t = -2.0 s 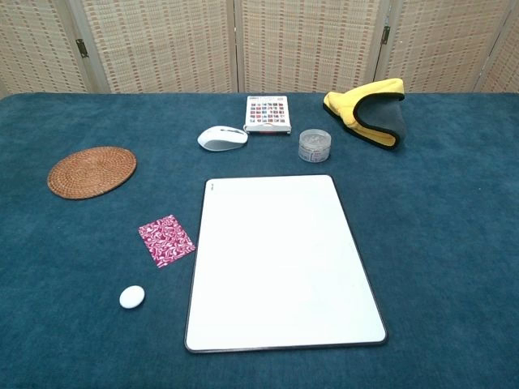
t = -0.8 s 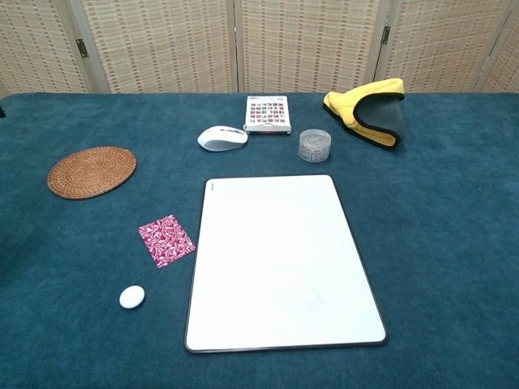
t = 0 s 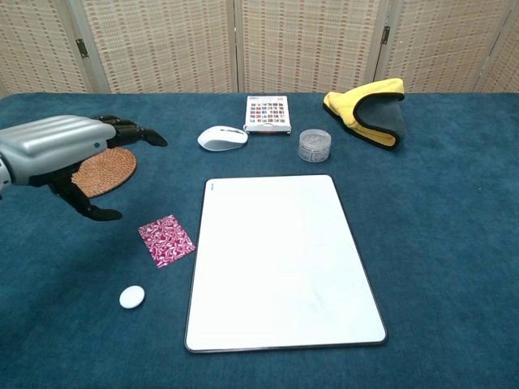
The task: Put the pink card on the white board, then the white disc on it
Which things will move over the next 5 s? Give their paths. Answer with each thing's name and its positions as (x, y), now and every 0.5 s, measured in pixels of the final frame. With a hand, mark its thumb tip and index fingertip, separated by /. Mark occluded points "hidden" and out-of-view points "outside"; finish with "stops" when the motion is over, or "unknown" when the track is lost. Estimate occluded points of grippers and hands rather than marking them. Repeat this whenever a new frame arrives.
pink patterned card: (167, 241) (167, 241) (167, 241) (167, 241) (160, 227) (152, 215) (151, 213) (151, 213) (151, 213) (151, 214) (169, 206)
five-fingered robot hand: (119, 216)/(165, 144) (161, 250)/(217, 171) (170, 262)/(224, 186) (175, 267)/(222, 193) (160, 253)/(197, 181) (136, 236)/(168, 175) (136, 232)/(165, 181) (138, 235)/(166, 189) (138, 236)/(164, 192) (139, 236)/(163, 195) (157, 228)/(185, 186)

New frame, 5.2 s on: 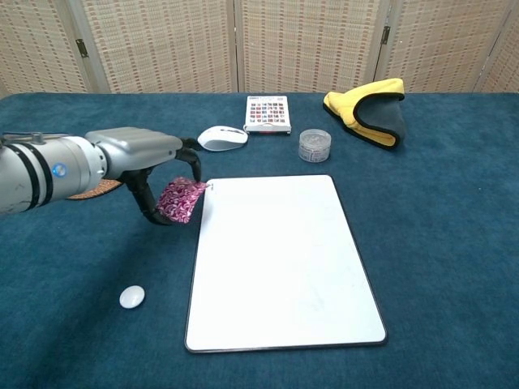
pink patterned card: (182, 199) (230, 216) (240, 234) stops
white disc: (132, 297) (132, 297) (132, 297) (132, 297) (132, 297) (132, 297) (132, 296) (134, 292) (149, 254) (204, 235) (248, 230)
five-fingered robot hand: (169, 222)/(199, 180) (211, 235)/(249, 187) (202, 244)/(243, 194) (158, 248)/(196, 206) (120, 292)/(163, 252) (118, 306)/(153, 273) (124, 310)/(149, 284) (126, 305)/(145, 284) (141, 267)/(161, 245) (198, 246)/(214, 225) (242, 239)/(257, 218)

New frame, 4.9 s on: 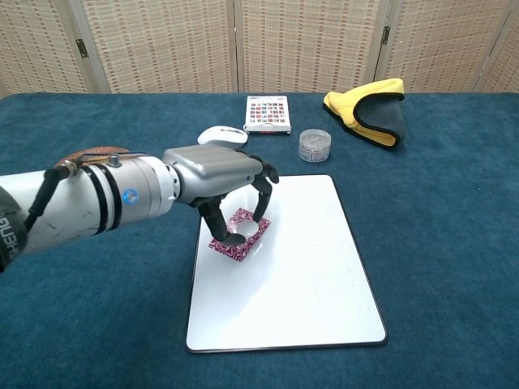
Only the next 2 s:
five-fingered robot hand: (242, 239)/(256, 220) (241, 238)/(261, 214) (186, 186)/(210, 139) (31, 176)/(47, 124) outside

